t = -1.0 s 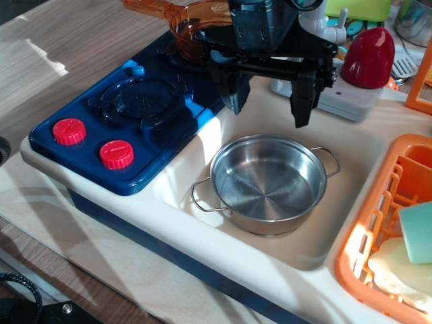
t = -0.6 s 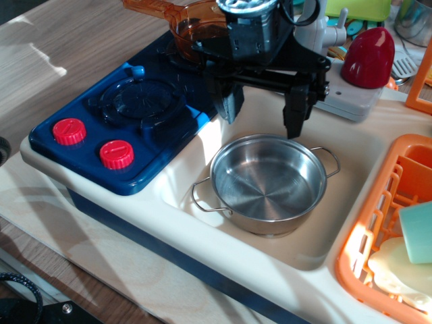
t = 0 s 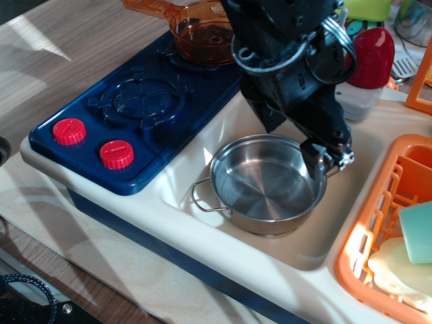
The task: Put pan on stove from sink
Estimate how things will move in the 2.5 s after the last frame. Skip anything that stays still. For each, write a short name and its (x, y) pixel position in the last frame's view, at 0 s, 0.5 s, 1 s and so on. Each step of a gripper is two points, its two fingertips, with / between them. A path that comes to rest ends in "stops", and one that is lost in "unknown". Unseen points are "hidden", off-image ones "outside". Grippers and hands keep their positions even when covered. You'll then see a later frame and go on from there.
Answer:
steel two-handled pan: (267, 184) (267, 184) (267, 184) (266, 184) (257, 187) (258, 154)
black robot gripper: (269, 132)/(315, 179) (266, 158)/(311, 204) (250, 190)/(292, 240) (250, 205)/(282, 249) (271, 218)/(285, 238) (295, 195)/(303, 204)

